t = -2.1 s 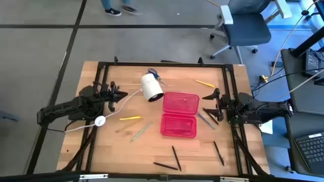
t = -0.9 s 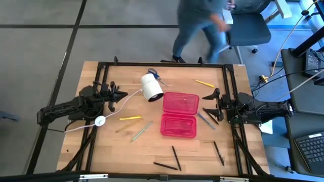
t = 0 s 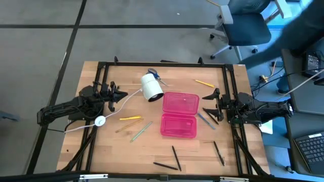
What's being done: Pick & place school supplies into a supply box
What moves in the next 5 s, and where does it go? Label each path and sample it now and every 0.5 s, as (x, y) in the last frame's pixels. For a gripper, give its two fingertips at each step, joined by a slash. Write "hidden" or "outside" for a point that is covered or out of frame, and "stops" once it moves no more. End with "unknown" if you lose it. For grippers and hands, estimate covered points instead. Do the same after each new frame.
robot's right gripper: (203, 109)/(202, 98) (203, 109)/(202, 98) (203, 109)/(202, 98) (203, 109)/(202, 98) (204, 100)/(205, 91) (207, 89)/(212, 82) (212, 79)/(221, 74) (212, 77)/(220, 74) (207, 82)/(214, 78) (203, 85)/(210, 81) (203, 88)/(209, 84)

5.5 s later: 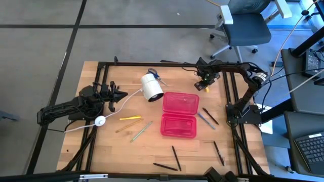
yellow pen: (204, 84) (205, 84) (209, 84) (211, 82) (199, 101) (185, 118) (181, 124) (180, 124) stops
robot's left gripper: (128, 94)/(128, 94) (128, 94)/(128, 94) (128, 94)/(128, 94) (128, 94)/(128, 94) (128, 93)/(128, 94) (128, 93)/(128, 94) (128, 93)/(128, 94) (128, 93)/(128, 95) (125, 94)/(125, 98) (130, 99)/(129, 103) (135, 112)/(135, 115)
robot's right gripper: (205, 87)/(207, 86) (205, 87)/(207, 86) (209, 85)/(210, 85) (208, 82)/(209, 81) (192, 105)/(192, 104) (185, 123)/(185, 122) (182, 127)/(183, 125) stops

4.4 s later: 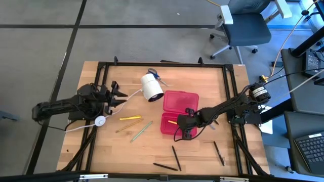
pink plastic supply box: (180, 113) (180, 113) (180, 113) (180, 113) (180, 112) (181, 115) (181, 117) (182, 118) (181, 119) (179, 121) (178, 121)
yellow marker: (131, 118) (131, 118) (131, 118) (131, 118) (131, 118) (132, 117) (151, 117) (167, 119) (169, 123) stops
robot's left gripper: (128, 97)/(127, 101) (135, 109)/(134, 113) (136, 117)/(135, 121) (135, 116)/(135, 120) (134, 118)/(134, 119) (140, 118)/(140, 119) (158, 113)/(158, 114) (173, 120)/(172, 121) (173, 124)/(172, 125) (170, 126)/(170, 127) (170, 125)/(170, 126)
robot's right gripper: (181, 128)/(182, 124) (181, 128)/(181, 124) (181, 128)/(181, 124) (181, 128)/(181, 124) (180, 126)/(180, 122) (180, 127)/(180, 123) (177, 132)/(177, 128) (177, 136)/(177, 131) (180, 136)/(180, 131) stops

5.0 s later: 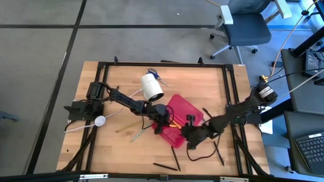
pink plastic supply box: (178, 121) (178, 115) (178, 111) (177, 109) (177, 108) stops
yellow pen: (179, 126) (178, 119) (176, 114) (176, 112) stops
yellow marker: (167, 125) (168, 122) (168, 119) (168, 118) stops
black pen: (211, 116) (211, 116) (211, 116) (211, 116) (211, 116) (211, 116) (210, 116) (210, 116) (203, 117) (196, 118) (181, 115)
robot's left gripper: (170, 125)/(170, 126) (171, 120)/(171, 121) (170, 117)/(170, 117) (170, 112)/(171, 113) (173, 113)/(174, 114) (174, 117)/(174, 118) (174, 116)/(174, 118) (174, 115)/(175, 118) (177, 111)/(177, 115) (160, 110)/(161, 114) (143, 115)/(144, 118)
robot's right gripper: (180, 135)/(180, 130) (190, 138)/(190, 133) (200, 125)/(202, 121) (206, 120)/(209, 117) (210, 122)/(213, 119) (212, 122)/(215, 119) (214, 121)/(215, 120) (214, 120)/(215, 120) (214, 120)/(215, 119) (198, 120)/(199, 119) (184, 117)/(184, 116)

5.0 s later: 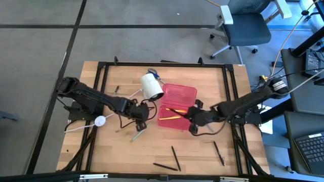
black pen: (181, 115) (176, 120) stops
robot's left gripper: (143, 115)/(144, 118) (131, 121)/(132, 124) (126, 124)/(128, 127) (123, 129)/(124, 132) (121, 132)/(123, 135) (125, 126)/(126, 129) (126, 125)/(127, 128) (126, 126)/(127, 129) (127, 128)/(127, 129) stops
robot's right gripper: (184, 117)/(184, 116) (180, 122)/(180, 121) (180, 122)/(180, 121) (180, 122)/(180, 121) (181, 124)/(181, 122) stops

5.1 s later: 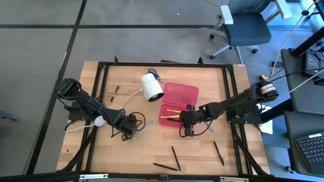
robot's left gripper: (128, 126)/(128, 127) (133, 127)/(133, 127) (152, 122)/(152, 123) (168, 114)/(168, 114) (173, 115)/(173, 116) (171, 116)/(171, 117) (171, 116)/(171, 118) (172, 115)/(172, 118) (175, 113)/(174, 116) (166, 104)/(166, 107) (160, 107)/(160, 110)
robot's right gripper: (181, 125)/(181, 121) (181, 124)/(181, 120) (190, 122)/(191, 118) (198, 121)/(200, 117) (203, 125)/(205, 121) (204, 125)/(206, 121) (203, 124)/(206, 121) (204, 124)/(206, 121) (204, 124)/(207, 121) (203, 122)/(205, 119) (202, 121)/(205, 118)

